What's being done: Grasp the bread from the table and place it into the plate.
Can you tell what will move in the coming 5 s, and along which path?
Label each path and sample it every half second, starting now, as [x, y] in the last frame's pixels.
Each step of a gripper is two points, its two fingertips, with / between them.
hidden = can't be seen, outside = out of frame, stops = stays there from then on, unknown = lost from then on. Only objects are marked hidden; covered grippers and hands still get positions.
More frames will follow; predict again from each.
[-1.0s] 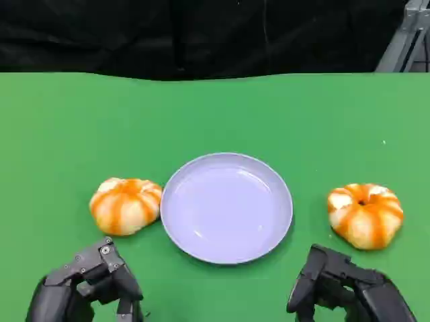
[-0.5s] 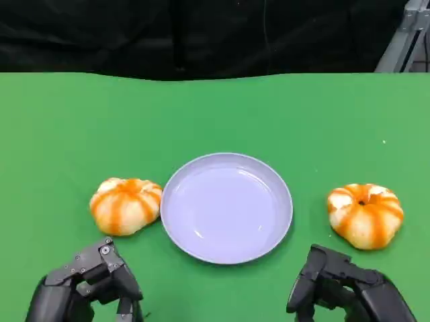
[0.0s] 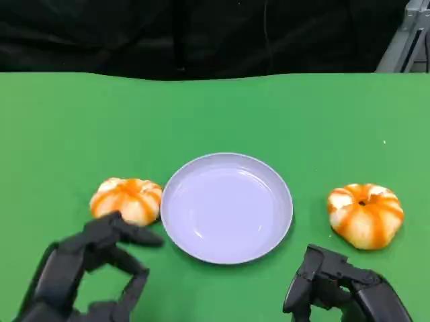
orange-striped ring bread: [126, 205] [126, 205] [126, 205] [123, 205] [118, 148] [187, 158] [226, 182] [231, 193] [226, 188] [243, 205] [253, 189]
left gripper: [144, 271]/[161, 242] [148, 246]/[153, 172] [134, 231]/[138, 176] [128, 229]/[126, 187] [124, 181]/[117, 131] [184, 194]/[188, 137] [209, 213]/[230, 162] [208, 223]/[236, 180] [205, 225]/[232, 184] [219, 221]/[230, 178] [181, 225]/[201, 188]
right gripper: [300, 315]/[286, 309] [300, 316]/[286, 311] [300, 318]/[286, 313] [301, 320]/[287, 317] [302, 319]/[287, 315] [299, 321]/[284, 317] [298, 321]/[283, 320] [298, 321]/[283, 321] [298, 321]/[282, 321] [298, 321]/[282, 321] [293, 321]/[277, 321]

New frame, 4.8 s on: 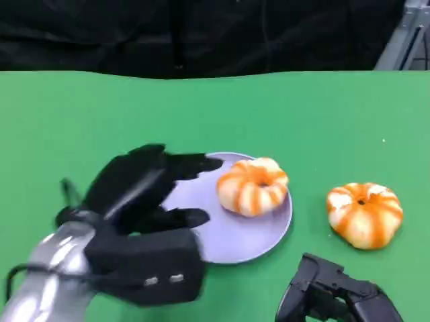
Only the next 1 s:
left gripper: [207, 217]/[221, 163] [141, 238]/[171, 226] [132, 283]/[148, 274]

